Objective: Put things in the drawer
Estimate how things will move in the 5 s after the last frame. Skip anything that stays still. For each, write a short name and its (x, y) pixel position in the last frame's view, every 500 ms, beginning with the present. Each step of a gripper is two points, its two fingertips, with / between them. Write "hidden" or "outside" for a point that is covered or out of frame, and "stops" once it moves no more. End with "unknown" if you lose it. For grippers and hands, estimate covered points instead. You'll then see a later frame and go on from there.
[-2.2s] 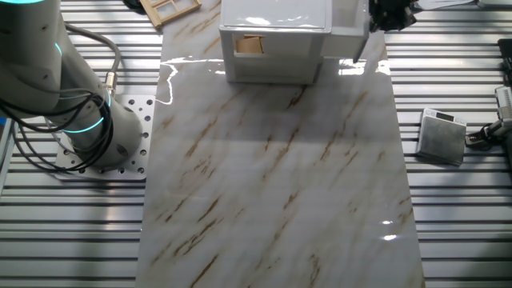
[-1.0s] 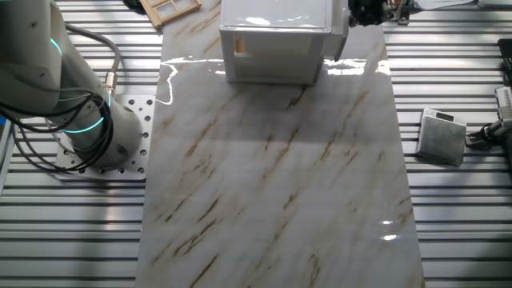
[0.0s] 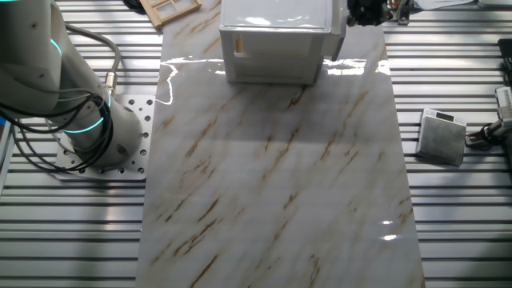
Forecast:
white plastic drawer: (290, 23) (290, 23) (290, 23) (290, 23) (290, 23) (290, 23) (289, 23) (289, 23) (288, 23) (283, 23) (280, 23)
gripper: (349, 26)/(349, 26) (357, 26)/(357, 26) (363, 33)/(363, 33) (357, 34)/(357, 34) (349, 31)/(349, 31) (347, 28)/(347, 28) (346, 28)/(346, 28) (346, 28)/(346, 28) (346, 28)/(346, 28) (341, 28)/(341, 28) (334, 27)/(334, 27)

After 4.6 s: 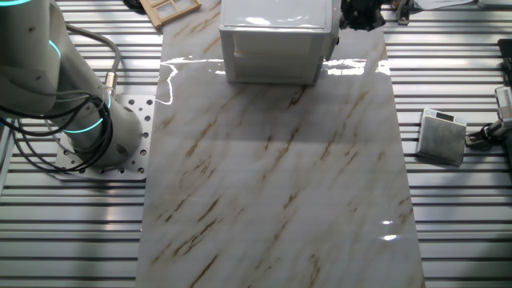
gripper: (340, 28)/(340, 28) (333, 27)/(333, 27) (336, 26)/(336, 26) (341, 25)/(341, 25) (339, 25)/(339, 25) (340, 26)/(340, 26) (340, 25)/(340, 25) (340, 25)/(340, 25) (339, 26)/(339, 26) (342, 32)/(342, 32) (358, 57)/(358, 57)

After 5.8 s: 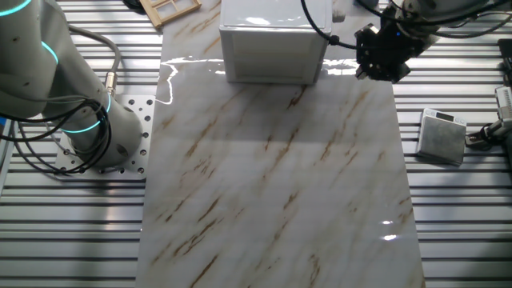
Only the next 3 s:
gripper: (358, 76)/(358, 76) (359, 84)/(359, 84) (365, 121)/(365, 121) (369, 138)/(369, 138) (370, 138)/(370, 138) (371, 162)/(371, 162) (373, 180)/(373, 180)

